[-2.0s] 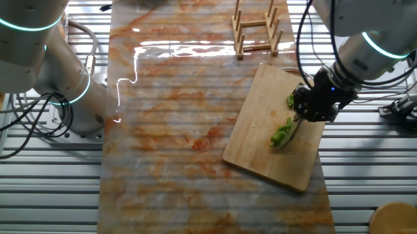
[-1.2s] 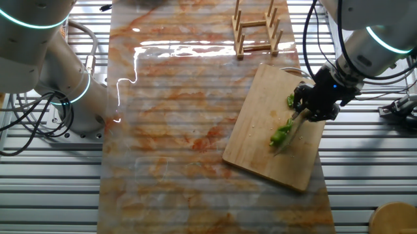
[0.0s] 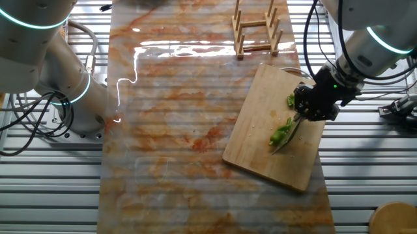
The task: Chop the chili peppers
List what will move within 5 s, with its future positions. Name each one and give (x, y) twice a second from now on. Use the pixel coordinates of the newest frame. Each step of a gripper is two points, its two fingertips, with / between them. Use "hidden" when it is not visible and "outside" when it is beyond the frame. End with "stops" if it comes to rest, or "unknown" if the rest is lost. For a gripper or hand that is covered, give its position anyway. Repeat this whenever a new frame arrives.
kitchen knife: (295, 125) (291, 124) (288, 122) (289, 123) (292, 126) (291, 127) (289, 126) (288, 126) (291, 129) (294, 133) (295, 135)
gripper: (295, 119)/(299, 122) (295, 119)/(299, 122) (292, 116)/(292, 116) (295, 115)/(296, 115) (299, 118)/(299, 118) (297, 119)/(297, 119) (295, 119)/(295, 119) (297, 120)/(297, 120) (305, 130)/(306, 130) (303, 130)/(304, 130) (302, 129)/(302, 129)

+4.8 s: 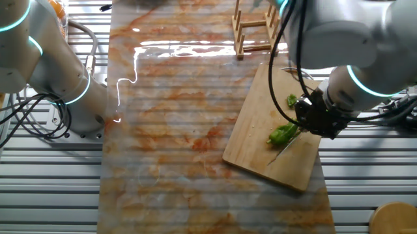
green chili pepper: (284, 133) (283, 133) (282, 133) (283, 133) (283, 133) (283, 133) (282, 132) (282, 131) (280, 130) (277, 128) (275, 129)
kitchen knife: (296, 135) (292, 134) (289, 132) (289, 130) (290, 130) (291, 131) (290, 131) (289, 130) (288, 127) (284, 124) (281, 124)
gripper: (303, 129)/(303, 129) (299, 127)/(299, 128) (296, 125)/(296, 126) (296, 122)/(296, 123) (298, 123)/(298, 123) (298, 125)/(298, 126) (297, 127)/(297, 127) (296, 125)/(296, 125) (293, 122)/(294, 122) (290, 120)/(291, 120) (288, 120)/(289, 120)

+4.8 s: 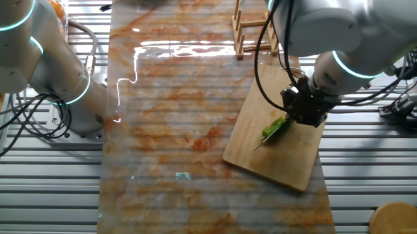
green chili pepper: (276, 128) (273, 130) (270, 132) stops
kitchen knife: (282, 124) (280, 125) (278, 127) (273, 131) (272, 133) (270, 135) (271, 137) (271, 138) (272, 137) (272, 135) (271, 133)
gripper: (289, 120)/(289, 120) (287, 121)/(288, 121) (284, 124)/(284, 124) (280, 125)/(280, 125) (280, 127)/(280, 127) (279, 125)/(280, 126) (281, 125)/(281, 125) (280, 125)/(280, 125) (284, 122)/(284, 122) (283, 118)/(284, 119) (281, 117)/(281, 117)

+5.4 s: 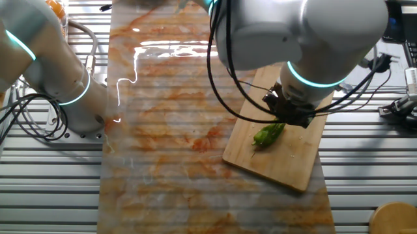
green chili pepper: (269, 134) (269, 134) (268, 134) (268, 135) (266, 136) (264, 137) (265, 138) (264, 137) (259, 136) stops
kitchen knife: (270, 131) (271, 134) (270, 135) (269, 137) (268, 138) (265, 139) (267, 143) (265, 143) (261, 141) stops
gripper: (281, 120)/(281, 120) (281, 126)/(281, 126) (278, 126)/(278, 126) (278, 128)/(278, 129) (273, 129)/(273, 129) (272, 129)/(273, 129) (271, 128)/(275, 131) (269, 127)/(275, 132) (270, 130)/(271, 131) stops

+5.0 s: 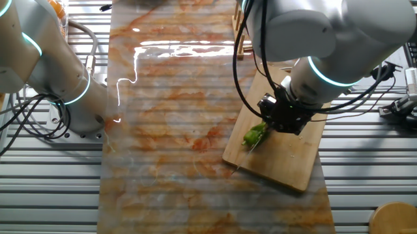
green chili pepper: (257, 134) (255, 133) (255, 133) (264, 133) (276, 131) (285, 129) (284, 129) stops
kitchen knife: (259, 140) (261, 133) (261, 133) (268, 134) (283, 132) (292, 131) (286, 129) (285, 129) (284, 130) (280, 132) (278, 133)
gripper: (268, 128)/(269, 129) (265, 127)/(265, 127) (265, 126)/(266, 127) (275, 125)/(275, 126) (288, 123)/(288, 123) (301, 121)/(301, 121) (294, 117)/(294, 117) (295, 118)/(295, 118) (291, 120)/(291, 120) stops

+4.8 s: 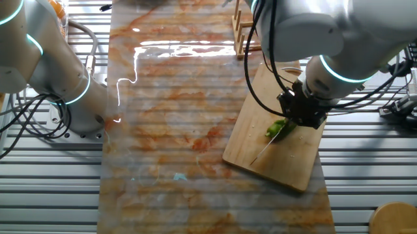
green chili pepper: (281, 129) (280, 129) (278, 130) (277, 130) (276, 131) (274, 131) (273, 131) (272, 131) (272, 132) (271, 133) (275, 131)
kitchen knife: (278, 133) (278, 133) (277, 133) (274, 133) (272, 134) (270, 134) (268, 135) (267, 136) (267, 137) (267, 137) (270, 136)
gripper: (289, 121)/(289, 121) (288, 123)/(288, 123) (287, 124)/(287, 124) (285, 124)/(285, 125) (281, 125)/(281, 126) (281, 125)/(281, 126) (282, 124)/(282, 124) (278, 124)/(279, 124) (274, 129)/(274, 130) (278, 127)/(278, 127) (284, 124)/(285, 125)

